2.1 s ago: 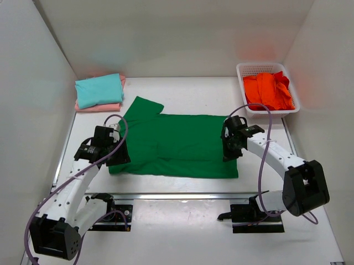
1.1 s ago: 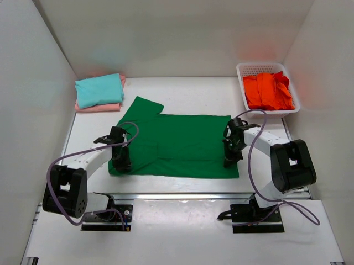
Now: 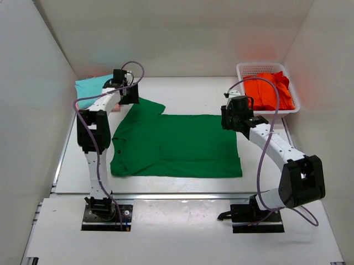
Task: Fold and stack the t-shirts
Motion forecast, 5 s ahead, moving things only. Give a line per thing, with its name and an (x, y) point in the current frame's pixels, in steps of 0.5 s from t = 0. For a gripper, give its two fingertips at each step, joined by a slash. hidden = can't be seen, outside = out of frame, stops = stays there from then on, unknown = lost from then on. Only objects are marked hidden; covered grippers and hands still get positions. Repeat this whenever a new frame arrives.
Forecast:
green t-shirt: (173, 143) (173, 143) (173, 144) (173, 144) (173, 144) (173, 144) (174, 145) (175, 150) (175, 155) stops
robot's left gripper: (129, 104)/(139, 103) (129, 107)/(137, 107) (135, 109)/(135, 109) (136, 116)/(136, 116) (135, 117)/(135, 117) (135, 115)/(135, 115) (129, 113)/(129, 113) (124, 132)/(124, 132) (122, 142)/(122, 142) (114, 144)/(122, 144) (132, 147)/(134, 147)
robot's right gripper: (222, 123)/(226, 122) (221, 121)/(225, 121) (225, 120)/(227, 120) (228, 111)/(232, 112) (228, 114)/(234, 116) (230, 115)/(231, 116) (232, 115)/(234, 115) (235, 133)/(237, 133) (236, 145)/(237, 146) (232, 149)/(241, 151) (226, 142)/(227, 142)

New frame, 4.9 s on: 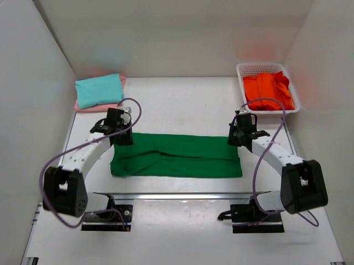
green t-shirt: (175, 155) (176, 151) (175, 142) (166, 140) (167, 135) (168, 134) (168, 134) (168, 134) (168, 134) (168, 134) (169, 126)
robot's left gripper: (130, 143)/(133, 142) (147, 133)/(147, 133) (166, 108)/(166, 108) (174, 101)/(174, 101) (172, 78)/(173, 77) (154, 119)/(158, 119) (143, 168)/(149, 168) (141, 179)/(155, 177) (151, 181)/(155, 181) (150, 182)/(150, 182) (153, 162)/(153, 162)
robot's right gripper: (228, 141)/(229, 141) (218, 152)/(219, 152) (188, 172)/(189, 172) (167, 176)/(168, 176) (177, 166)/(178, 166) (197, 165)/(201, 164) (197, 177)/(203, 176) (186, 177)/(191, 177) (182, 178)/(188, 178) (186, 179)/(187, 179) (184, 161)/(185, 161)

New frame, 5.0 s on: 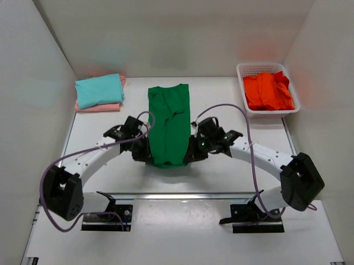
green t-shirt: (169, 126) (169, 123) (169, 120) (169, 119) (169, 119) (169, 119) (170, 128) (172, 132) (173, 119) (171, 116) (171, 116)
robot's left gripper: (153, 162)/(153, 162) (152, 135)/(152, 135) (150, 116)/(156, 113) (141, 146)/(152, 142) (141, 154)/(151, 149) (149, 146)/(149, 146) (150, 168)/(150, 168) (153, 148)/(153, 148) (150, 106)/(152, 104) (140, 113)/(149, 102) (148, 118)/(152, 114)
robot's right gripper: (184, 161)/(185, 161) (187, 136)/(189, 136) (184, 117)/(189, 118) (198, 133)/(201, 134) (187, 150)/(194, 153) (185, 146)/(190, 148) (192, 169)/(193, 169) (192, 145)/(193, 146) (188, 94)/(193, 98) (186, 90)/(200, 93) (200, 99)/(201, 99)

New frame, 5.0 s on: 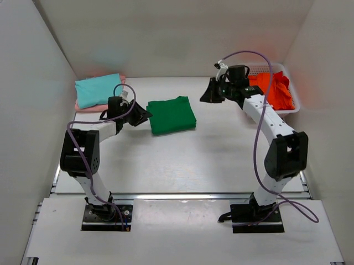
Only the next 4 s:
green t-shirt: (171, 116) (171, 116) (173, 115) (162, 110) (136, 98) (119, 88) (106, 86) (98, 89) (96, 90)
robot's left gripper: (148, 118)/(152, 114) (147, 118)/(159, 114) (150, 118)/(159, 116) (149, 118)/(149, 118) (125, 86)/(125, 86) (107, 77)/(107, 77) (92, 76)/(92, 76) (68, 80)/(82, 72) (95, 82)/(107, 73)
robot's right gripper: (200, 99)/(201, 99) (220, 108)/(221, 108) (224, 112)/(225, 112) (226, 109)/(227, 109) (218, 116)/(219, 116) (216, 118)/(217, 118) (216, 118)/(217, 118) (215, 120)/(216, 120) (210, 123)/(210, 123)

